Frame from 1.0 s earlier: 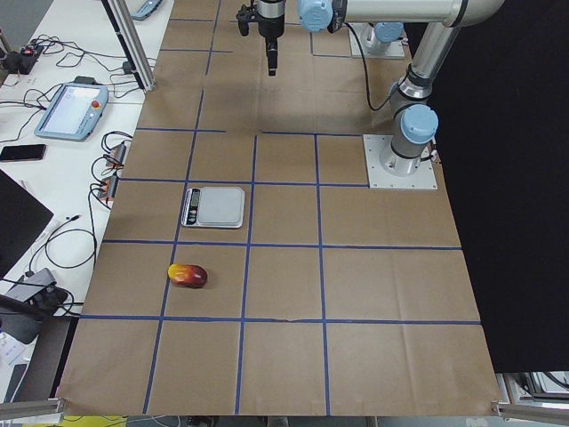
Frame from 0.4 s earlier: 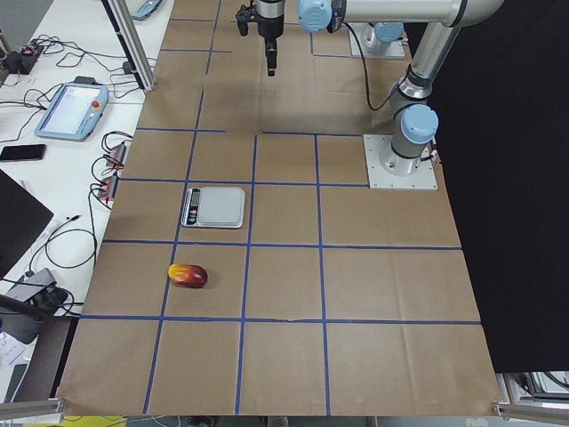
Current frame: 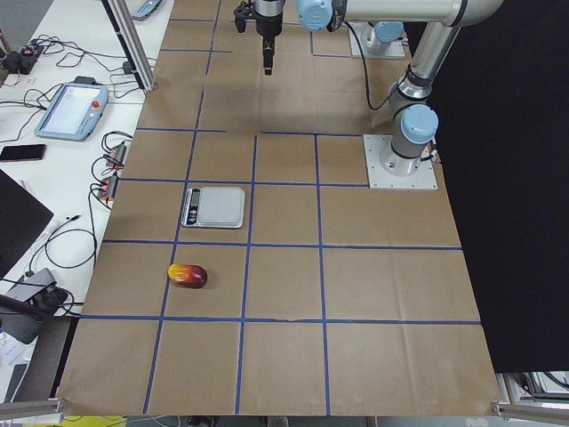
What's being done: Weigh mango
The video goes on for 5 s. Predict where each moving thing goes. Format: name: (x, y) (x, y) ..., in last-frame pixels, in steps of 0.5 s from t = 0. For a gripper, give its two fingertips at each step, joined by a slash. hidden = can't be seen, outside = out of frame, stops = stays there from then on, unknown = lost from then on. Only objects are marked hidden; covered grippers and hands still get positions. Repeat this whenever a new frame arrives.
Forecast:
red-yellow mango: (188, 276) (188, 276) (188, 276) (188, 276) (188, 276) (188, 276) (188, 274) (188, 270) (191, 261) (202, 229) (213, 198)
black robot gripper: (268, 75)/(269, 67) (247, 130)/(249, 121) (221, 188)/(224, 177) (180, 250)/(187, 237) (176, 274)/(183, 256) (179, 289)/(186, 266) (181, 295)/(188, 270) (181, 289)/(188, 267) (183, 279)/(189, 258) (197, 245)/(199, 226) (210, 212)/(209, 195)

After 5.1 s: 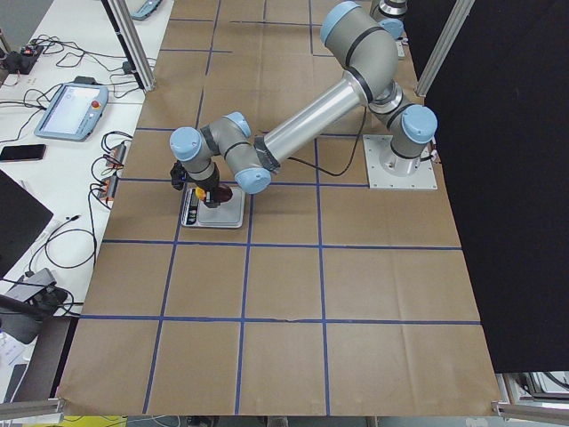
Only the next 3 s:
black robot gripper: (212, 206)/(211, 189) (212, 201)/(211, 186) (212, 196)/(211, 182) (228, 158)/(227, 146) (251, 106)/(250, 96) (266, 83)/(265, 74) (272, 77)/(270, 68)

